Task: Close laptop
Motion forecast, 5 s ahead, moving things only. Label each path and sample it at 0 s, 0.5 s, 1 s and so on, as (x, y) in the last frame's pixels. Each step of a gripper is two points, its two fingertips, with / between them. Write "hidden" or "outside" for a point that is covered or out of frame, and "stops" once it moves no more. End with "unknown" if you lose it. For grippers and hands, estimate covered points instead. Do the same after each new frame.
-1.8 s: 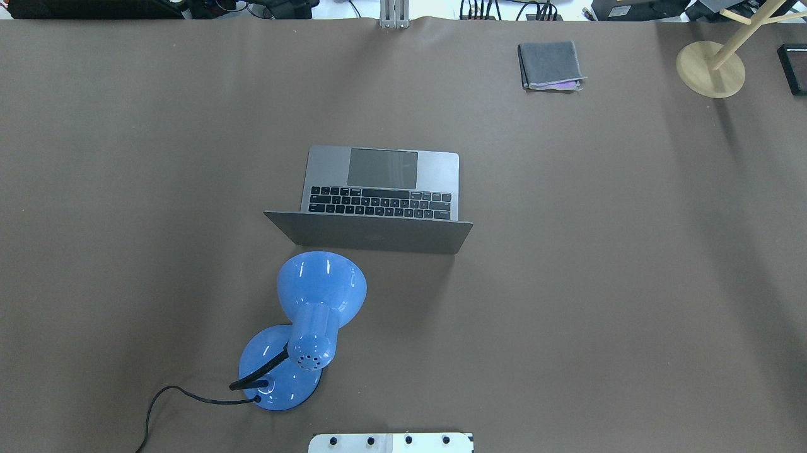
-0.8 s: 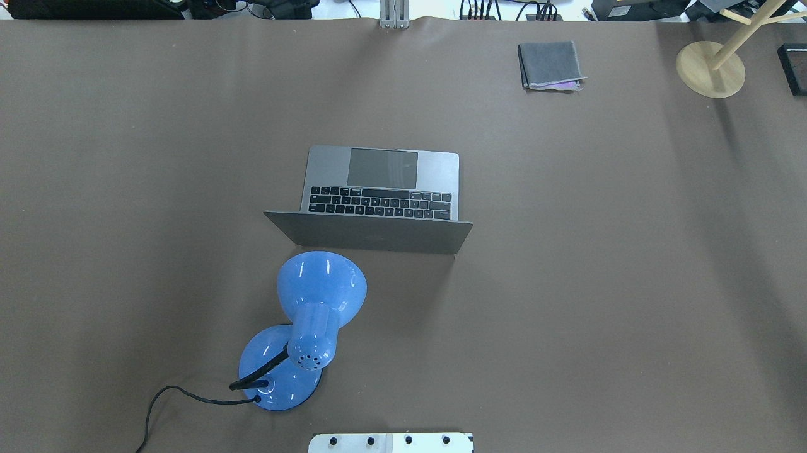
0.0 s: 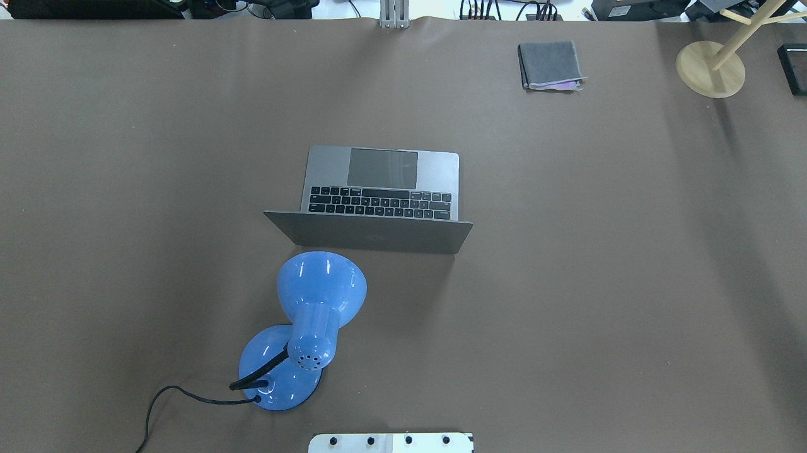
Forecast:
robot's left gripper: outside outside outside outside/(12, 154) (94, 193)/(119, 202) (148, 241)/(168, 251) (210, 267)/(212, 268) (275, 270)/(275, 270) (285, 262)/(285, 262) (275, 241)/(275, 241) (282, 220)/(282, 220)
robot's right gripper: outside outside (786, 184)/outside (675, 201)/(710, 200) (581, 251)/(614, 254) (494, 292)/(514, 294) (452, 300)/(452, 300) (445, 281)/(445, 281) (449, 258)/(449, 258) (449, 247)/(449, 247) (451, 224)/(451, 224)

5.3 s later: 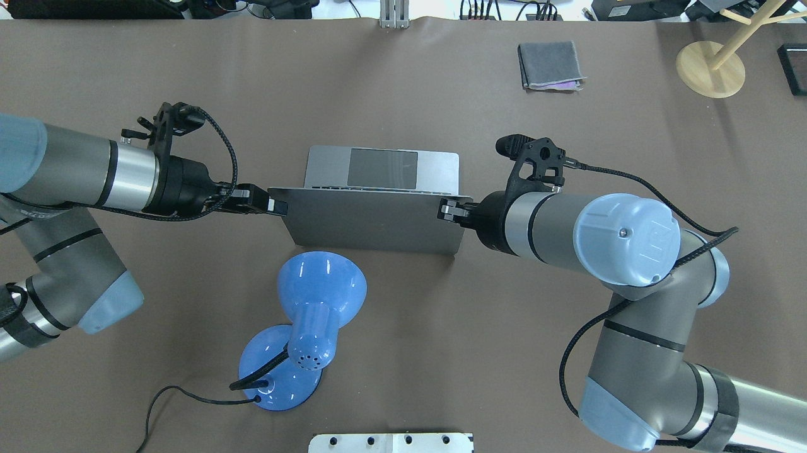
robot's left gripper: (287, 208)/(287, 208) (293, 181)/(293, 181) (298, 159)/(298, 159) (309, 147)/(309, 147) (308, 155)/(308, 155) (311, 156)/(312, 156) (289, 154)/(295, 154) (157, 146)/(201, 160) outside outside outside
robot's right gripper: (447, 211)/(447, 211) (448, 178)/(448, 178) (439, 151)/(439, 151) (441, 151)/(441, 151) (443, 160)/(443, 160) (440, 159)/(440, 159) (460, 157)/(473, 160) (558, 165)/(605, 166) (721, 185)/(779, 175) outside outside

